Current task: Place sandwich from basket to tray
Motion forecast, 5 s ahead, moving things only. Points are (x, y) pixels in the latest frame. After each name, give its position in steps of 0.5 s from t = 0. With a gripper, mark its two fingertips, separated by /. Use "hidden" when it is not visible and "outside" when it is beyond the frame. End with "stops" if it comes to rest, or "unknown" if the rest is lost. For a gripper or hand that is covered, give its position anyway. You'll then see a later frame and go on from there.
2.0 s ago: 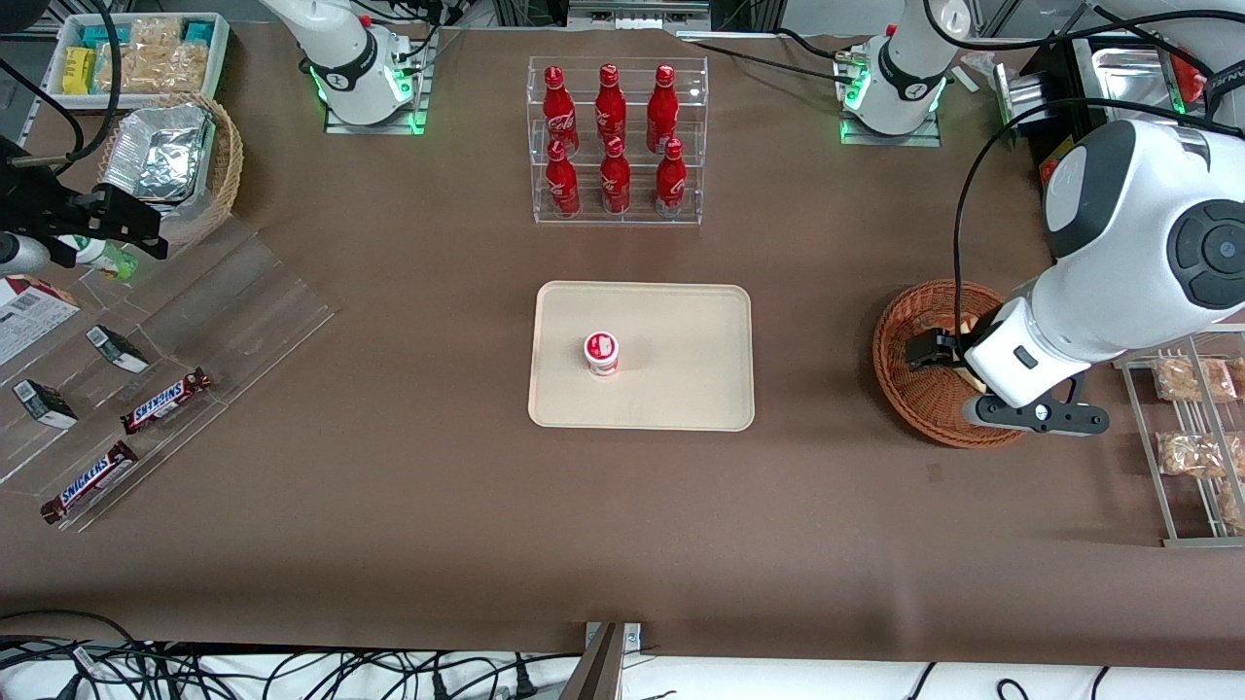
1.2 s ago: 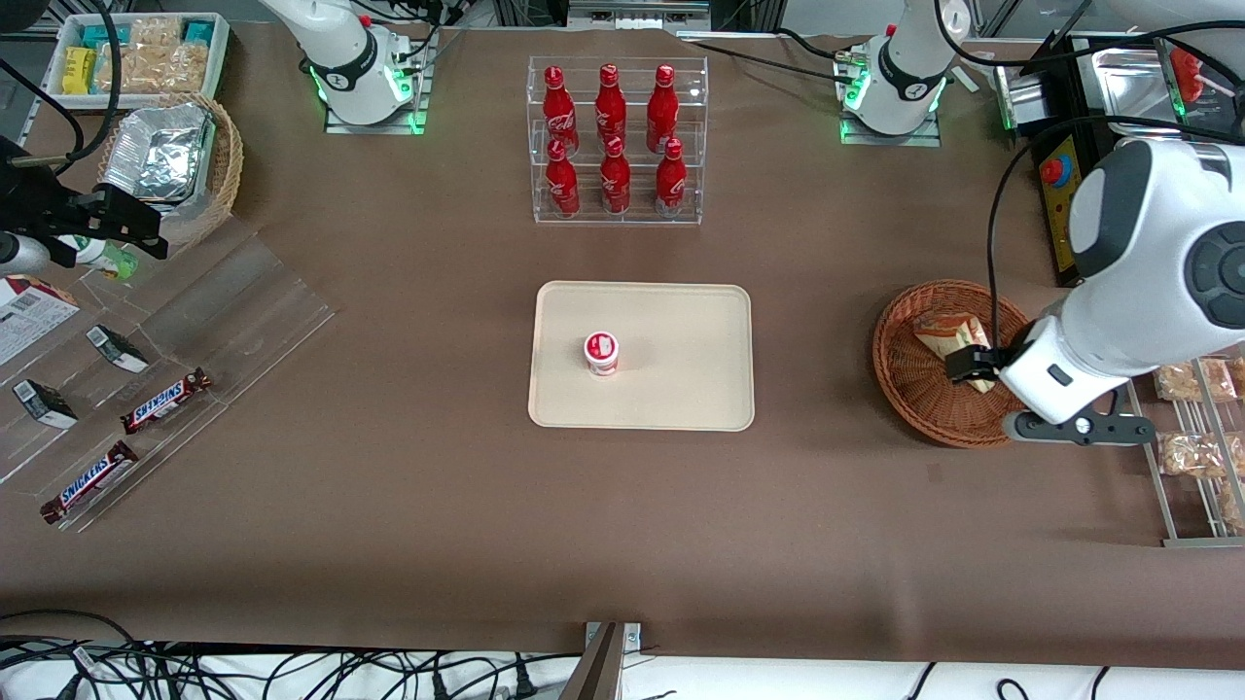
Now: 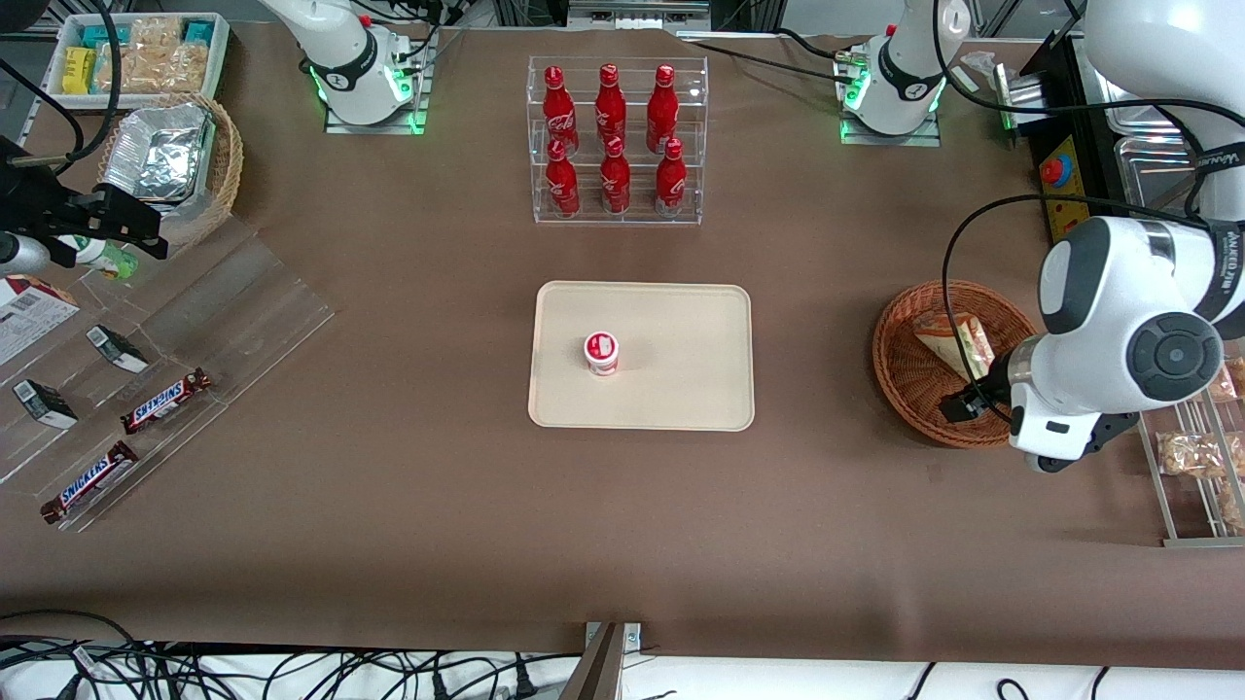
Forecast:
wrapped triangular sandwich: (959, 354) (959, 354) (959, 354) (959, 354) (959, 354) (959, 354) (959, 354) (959, 354) (954, 354) (965, 351) (912, 343)
gripper: (949, 403)/(1002, 369) (957, 381)/(1006, 347) (968, 374)/(1009, 338) (952, 364)/(991, 330) (951, 360)/(987, 326) (953, 357)/(987, 322) (949, 356)/(980, 324) (956, 347)/(967, 337) (954, 348)/(963, 340) (963, 342)/(975, 335) (918, 331)/(933, 327)

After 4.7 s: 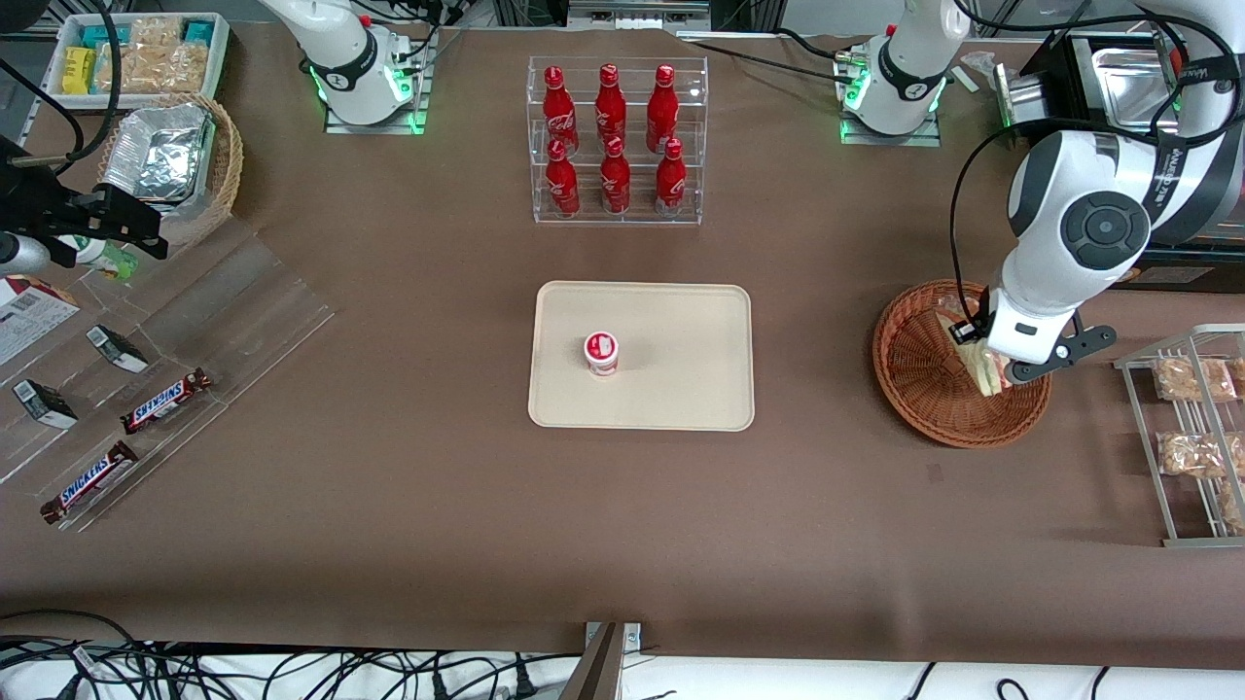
wrapped triangular sandwich: (975, 348) (870, 339) (762, 323) (710, 325) (697, 337) (691, 346) stops
gripper: (971, 337)/(984, 331) (864, 314)/(881, 311) (741, 283)/(759, 282) (688, 295)/(705, 294) (688, 317)/(703, 316) (679, 327)/(694, 326) (681, 329)/(696, 327) (678, 331)/(700, 329) (663, 332)/(715, 327) (666, 337)/(721, 323) (702, 350)/(762, 327)

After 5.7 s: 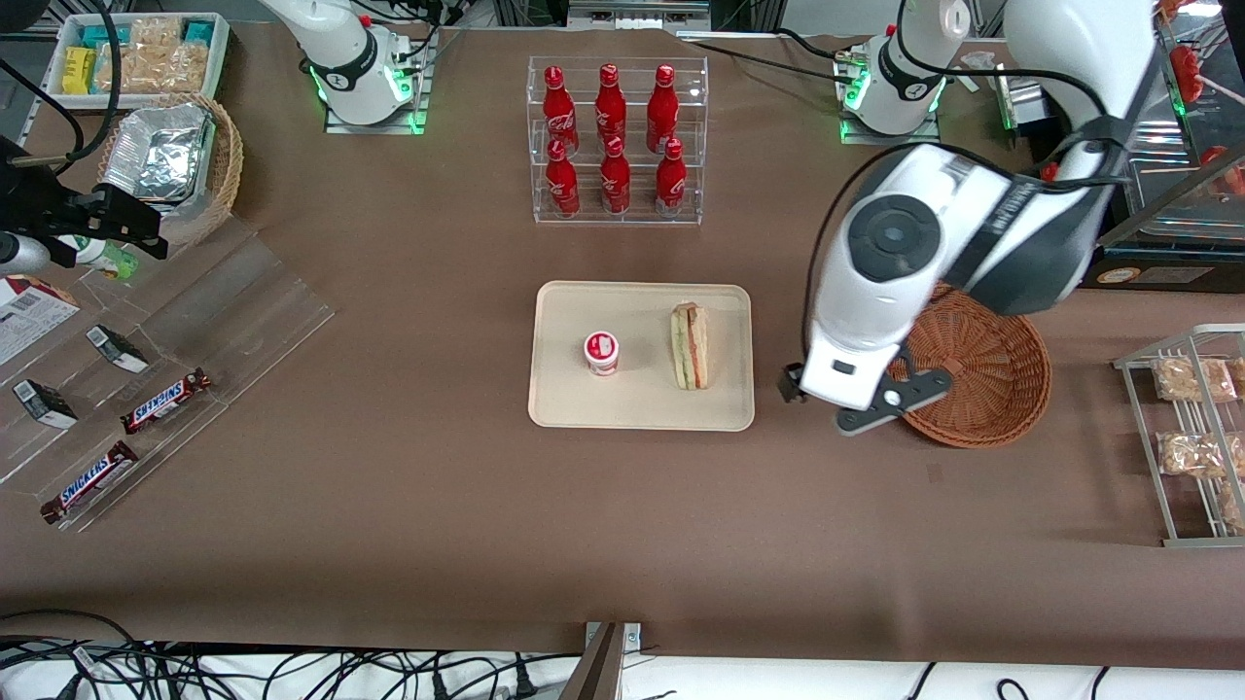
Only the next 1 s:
gripper: (801, 395)/(863, 368) (916, 405)/(984, 392) (1007, 408)/(1077, 407)

